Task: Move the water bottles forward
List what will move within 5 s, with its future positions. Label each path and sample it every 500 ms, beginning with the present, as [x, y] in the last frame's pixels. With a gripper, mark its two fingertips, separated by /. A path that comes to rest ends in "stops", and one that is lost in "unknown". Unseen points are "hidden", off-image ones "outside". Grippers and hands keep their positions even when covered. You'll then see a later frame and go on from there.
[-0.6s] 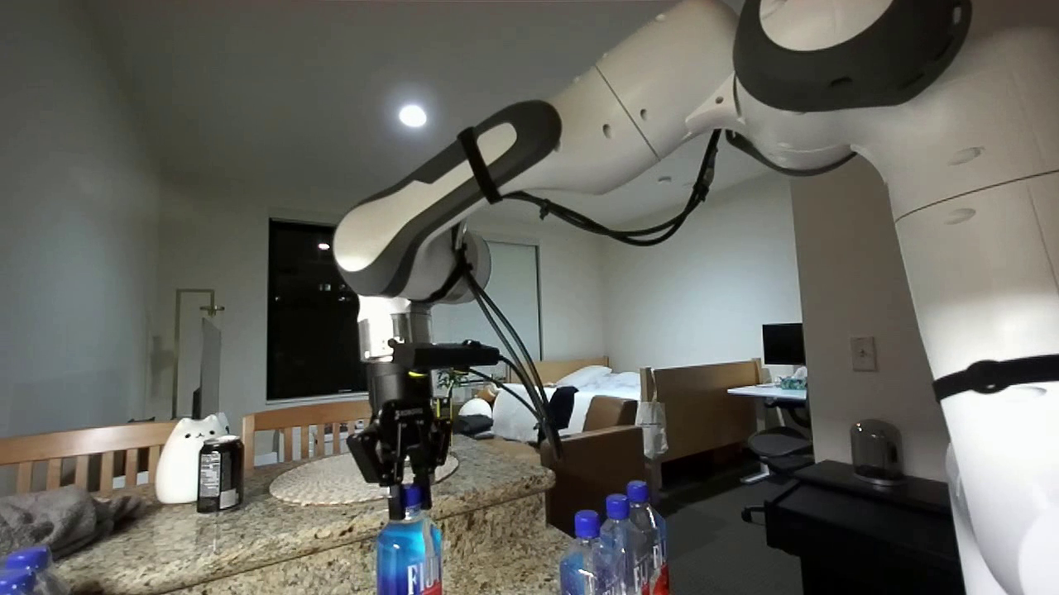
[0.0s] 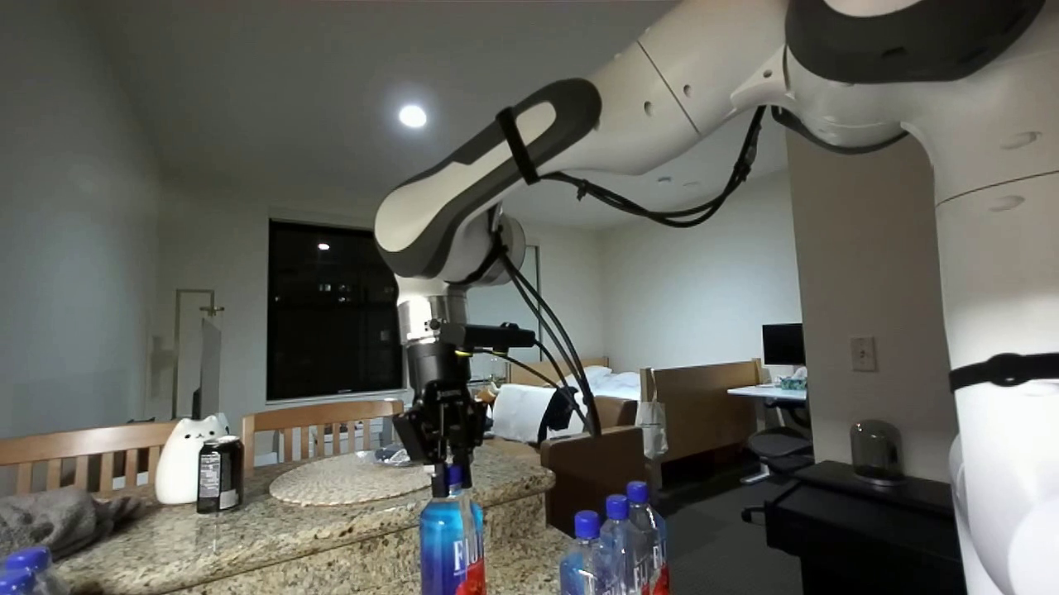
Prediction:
Fiji water bottle with blue cap: [452, 545] [460, 560] [473, 569] [492, 570] [512, 571] [526, 573] [536, 574] [541, 578] stops
gripper: [463, 488]/[444, 495] [467, 510]/[448, 519] [480, 537]/[461, 548] [495, 545]/[476, 558] [513, 531]/[495, 543] [544, 527]/[528, 539] [554, 533]/[537, 545] [545, 548]/[529, 562] [543, 558]/[526, 572] [548, 558]/[532, 572] [552, 555]/[536, 569]

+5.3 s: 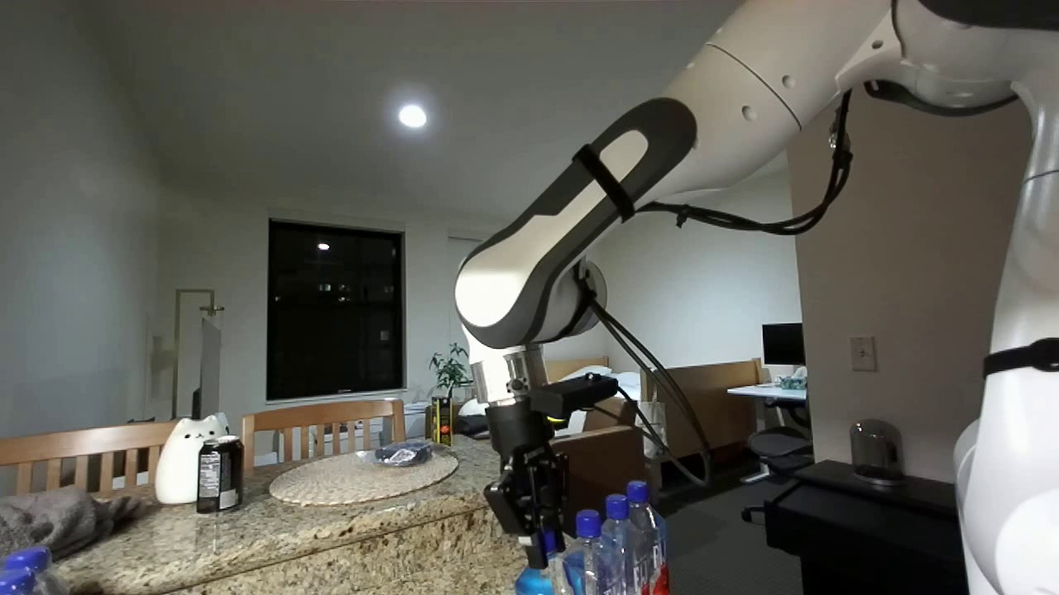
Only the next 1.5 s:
gripper: [556, 552]/[541, 566] [559, 547]/[538, 566] [564, 524]/[524, 557] [563, 471]/[518, 497]

